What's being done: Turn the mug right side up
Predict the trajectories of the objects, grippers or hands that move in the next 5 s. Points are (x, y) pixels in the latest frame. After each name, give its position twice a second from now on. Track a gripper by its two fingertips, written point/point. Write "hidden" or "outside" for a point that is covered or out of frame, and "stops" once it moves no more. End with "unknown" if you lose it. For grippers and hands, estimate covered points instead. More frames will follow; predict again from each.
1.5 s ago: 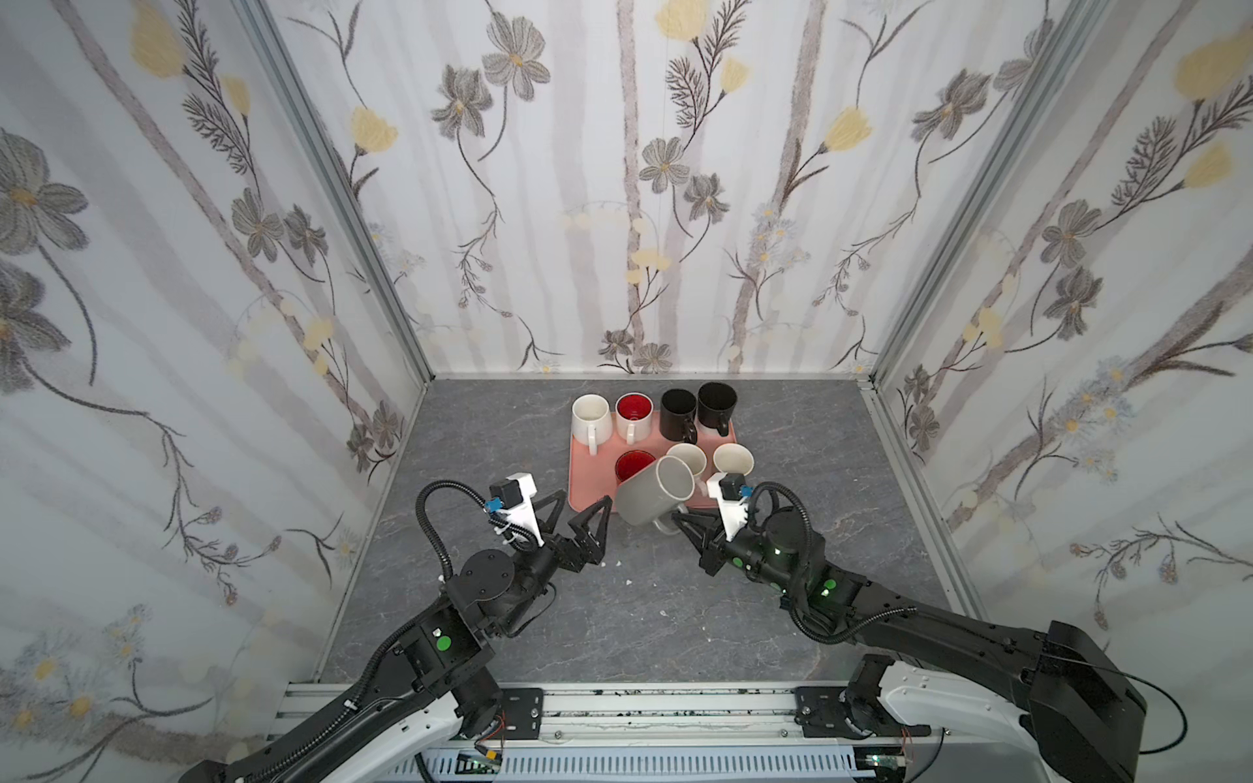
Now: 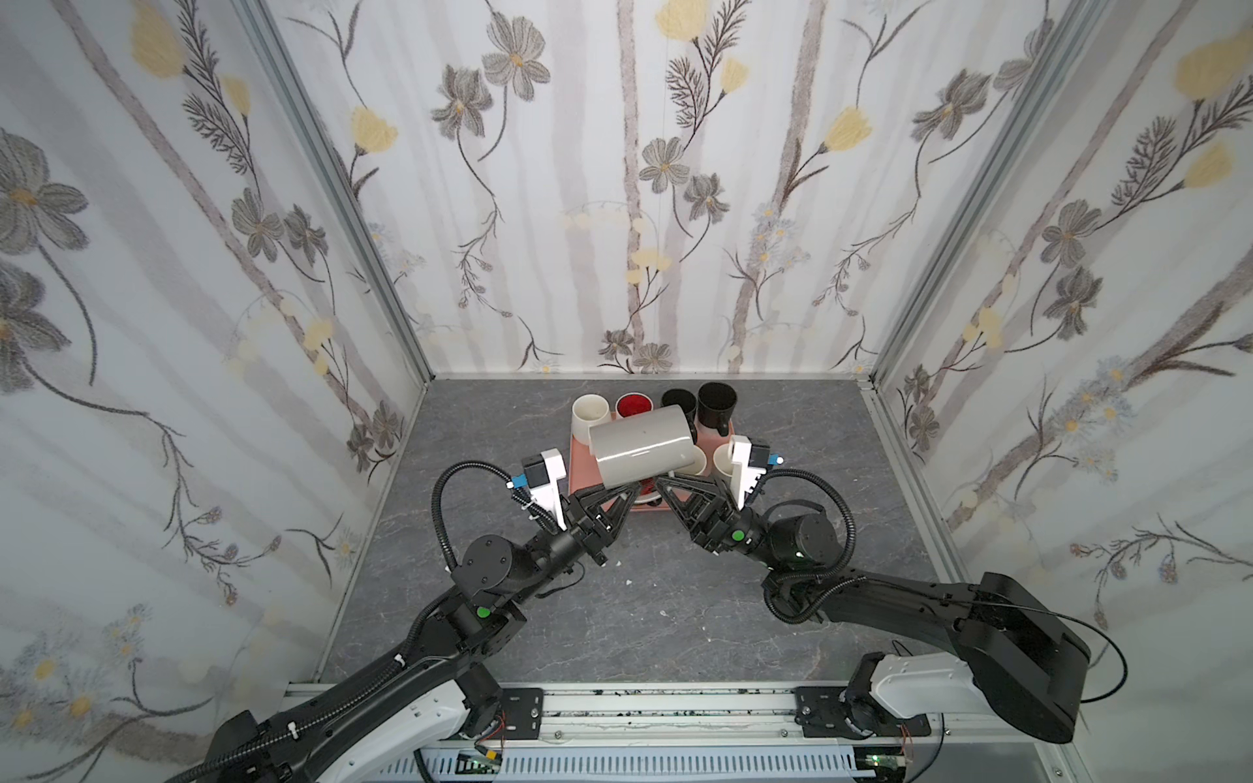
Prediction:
gray mug: (642, 448) (625, 438) (611, 440) (601, 459) (593, 474) stops
left gripper: (623, 485)/(638, 487) (613, 472)/(622, 475) (606, 468)/(612, 472) (602, 479)/(610, 482) (596, 489)/(606, 491) (581, 493)/(600, 496) (561, 475)/(598, 479) (514, 423)/(557, 425) (501, 445)/(541, 445) (487, 467)/(525, 466) (479, 473)/(516, 472)
right gripper: (656, 482)/(666, 476) (679, 486)/(696, 472) (700, 490)/(723, 473) (717, 493)/(744, 481) (733, 495)/(765, 487) (741, 492)/(777, 487) (749, 495)/(781, 484) (769, 519)/(775, 476) (774, 521)/(784, 477) (779, 522)/(793, 477) (790, 508)/(813, 474)

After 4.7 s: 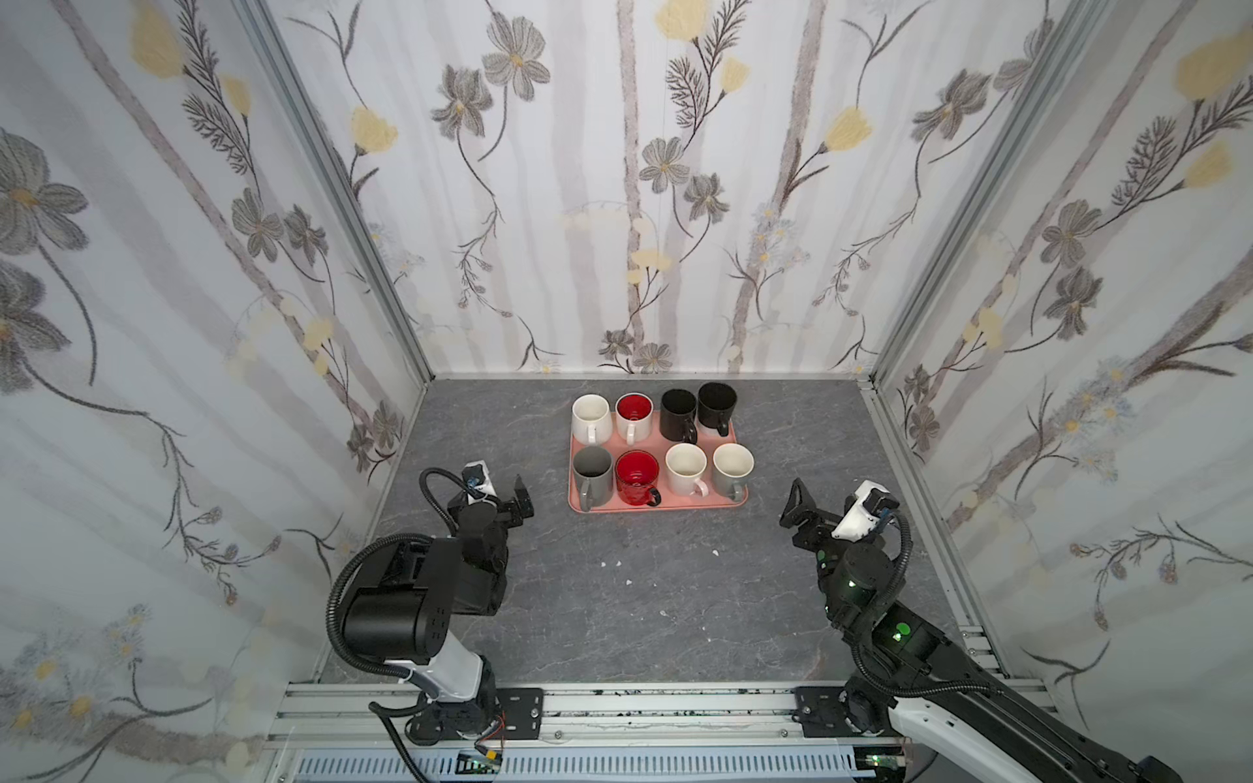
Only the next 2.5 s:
right gripper: (781, 523)/(797, 478) (796, 499)/(823, 472) (811, 475)/(850, 467) (816, 472)/(857, 468) stops

